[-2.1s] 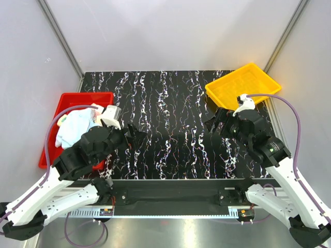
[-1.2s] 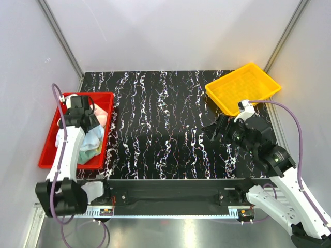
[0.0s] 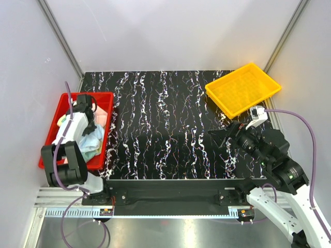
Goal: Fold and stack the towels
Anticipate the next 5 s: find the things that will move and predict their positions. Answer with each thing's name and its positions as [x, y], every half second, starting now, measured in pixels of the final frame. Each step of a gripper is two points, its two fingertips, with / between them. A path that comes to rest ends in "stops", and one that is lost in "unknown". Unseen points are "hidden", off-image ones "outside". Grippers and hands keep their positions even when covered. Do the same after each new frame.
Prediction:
light blue towel: [80, 130] [108, 133] [136, 136] [144, 139] [147, 141] [153, 145] [170, 150] [177, 150] stops
robot's left gripper: [85, 135]/[87, 134] [121, 68]/[121, 68] [173, 156]/[173, 156] [143, 126]/[152, 125] [121, 129]/[132, 125] [122, 129]/[133, 125] [130, 135]/[142, 131] [128, 143]/[138, 138] [134, 139]/[138, 137] [144, 124]/[144, 124] [139, 134]/[139, 134]
robot's right gripper: [208, 130]/[222, 129] [215, 122]/[229, 121] [212, 128]/[228, 131] [180, 123]/[194, 125] [153, 130]/[162, 128] [172, 140]/[172, 140] [203, 160]/[209, 162] [169, 116]/[176, 114] [167, 120]/[172, 118] [178, 121]/[178, 121] [177, 125]/[183, 125]

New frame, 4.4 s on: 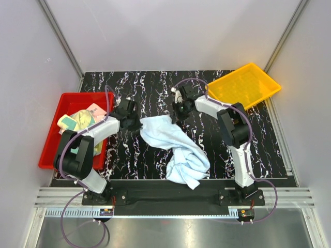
light blue towel: [177, 149] [177, 150] [178, 152] [177, 151] [176, 150] [174, 127] [173, 99] [176, 102] [180, 111] [178, 99] [172, 90]
robot's left gripper: [142, 128]/[142, 128] [143, 129]/[143, 129] [134, 141]/[134, 141] [133, 140]/[133, 140] [135, 134]/[135, 134] [135, 89]/[135, 89] [131, 60]/[131, 60] [132, 76]/[132, 76] [134, 64]/[134, 64] [137, 37]/[137, 37] [131, 45]/[131, 45]
robot's right gripper: [173, 122]/[173, 122] [179, 120]/[184, 120] [180, 121]/[187, 120] [175, 124]/[182, 123] [181, 120]/[181, 120] [194, 80]/[194, 80] [218, 56]/[218, 56] [257, 80]/[257, 80] [248, 67]/[248, 67] [228, 40]/[228, 40] [235, 40]/[235, 40]

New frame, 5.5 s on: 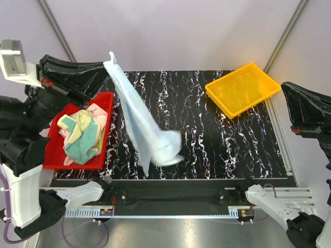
light blue towel: [146, 128] [134, 141] [145, 152] [145, 151] [145, 151] [145, 151] [151, 120] [158, 89] [173, 98] [176, 100] [167, 107]
robot's left gripper: [115, 60]/[115, 60] [156, 88]/[156, 88] [153, 106]/[153, 106] [148, 105]/[148, 105] [147, 106]/[147, 106] [145, 107]/[145, 107] [133, 80]/[133, 80] [107, 43]/[107, 43] [105, 69]/[105, 69] [112, 37]/[112, 37] [135, 42]/[135, 42]
robot's right gripper: [280, 78]/[280, 78] [196, 95]/[202, 93] [171, 125]/[178, 124] [144, 137]/[149, 132] [146, 140]/[151, 136] [154, 134]/[154, 134] [184, 87]/[184, 87] [207, 33]/[207, 33] [246, 79]/[246, 79] [242, 41]/[242, 41] [206, 38]/[206, 38]

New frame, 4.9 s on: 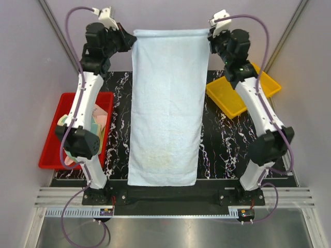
light blue towel: [167, 107] [169, 101] [170, 108] [170, 116] [171, 119] stops
robot's left gripper: [133, 37]/[133, 37] [138, 56]/[138, 56] [138, 71]/[138, 71] [138, 89]/[138, 89] [139, 107]/[139, 107] [141, 112]/[141, 112] [136, 129]/[140, 128] [135, 127]/[143, 125] [132, 132]/[141, 129] [134, 131]/[142, 128] [135, 128]/[141, 126]
robot's right gripper: [210, 33]/[210, 33] [198, 49]/[198, 49] [197, 72]/[197, 72] [200, 83]/[200, 83] [201, 100]/[201, 100] [204, 108]/[204, 108] [208, 126]/[210, 127] [196, 124]/[201, 125] [191, 125]/[195, 125] [193, 127]/[197, 127] [196, 126]/[200, 125]

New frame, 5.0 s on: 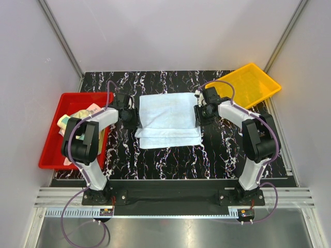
robot's left gripper: [136, 128]/[142, 127] [139, 129]/[140, 129] [140, 129]/[140, 129] [140, 129]/[140, 129] [141, 96]/[141, 96] [143, 128]/[143, 128] [142, 133]/[145, 133] [138, 139]/[143, 138] [139, 137]/[142, 136] stops
robot's right gripper: [196, 126]/[201, 125] [196, 128]/[201, 127] [194, 127]/[199, 127] [197, 129]/[197, 129] [199, 89]/[199, 89] [202, 121]/[202, 121] [201, 128]/[201, 128] [200, 133]/[205, 133] [199, 130]/[203, 132] [198, 136]/[199, 136] [198, 136]/[198, 136]

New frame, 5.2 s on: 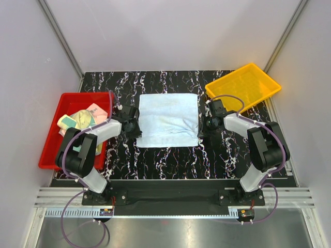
robot's left gripper: [139, 137]/[141, 136] [141, 132]/[141, 132] [140, 133]/[140, 133] [140, 131]/[140, 131] [140, 131]/[140, 131] [141, 132]/[141, 132] [139, 128]/[139, 128] [137, 137]/[137, 137] [140, 132]/[142, 131] stops
robot's right gripper: [198, 136]/[198, 136] [199, 134]/[199, 134] [199, 133]/[199, 133] [198, 129]/[198, 129] [199, 129]/[199, 129] [199, 129]/[199, 129] [199, 121]/[199, 121] [197, 129]/[197, 129] [196, 133]/[196, 133] stops

